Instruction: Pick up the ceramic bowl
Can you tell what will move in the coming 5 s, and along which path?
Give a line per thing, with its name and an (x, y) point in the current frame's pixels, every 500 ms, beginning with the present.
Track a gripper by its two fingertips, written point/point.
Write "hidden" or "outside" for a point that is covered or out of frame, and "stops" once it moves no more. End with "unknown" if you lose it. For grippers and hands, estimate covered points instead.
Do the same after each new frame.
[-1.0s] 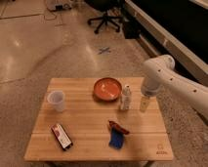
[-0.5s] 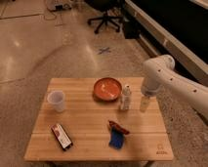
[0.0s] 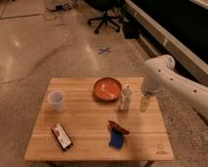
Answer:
orange ceramic bowl: (108, 89) (108, 89) (108, 89) (108, 89) (108, 89) (108, 89) (108, 89) (108, 89) (109, 89) (112, 92) (114, 93)
clear plastic bottle: (126, 98) (126, 98) (126, 98) (126, 98) (126, 98) (126, 98) (126, 98) (126, 98) (126, 98) (130, 101) (134, 101)
robot's right gripper: (141, 109)/(143, 91) (141, 109)/(143, 91) (141, 109)/(143, 91) (142, 103)/(146, 85) (138, 90)/(145, 74) (130, 87)/(138, 73) (123, 87)/(132, 75) (118, 90)/(126, 79) (118, 91)/(124, 84) (120, 86)/(121, 85) (119, 82)/(120, 82)

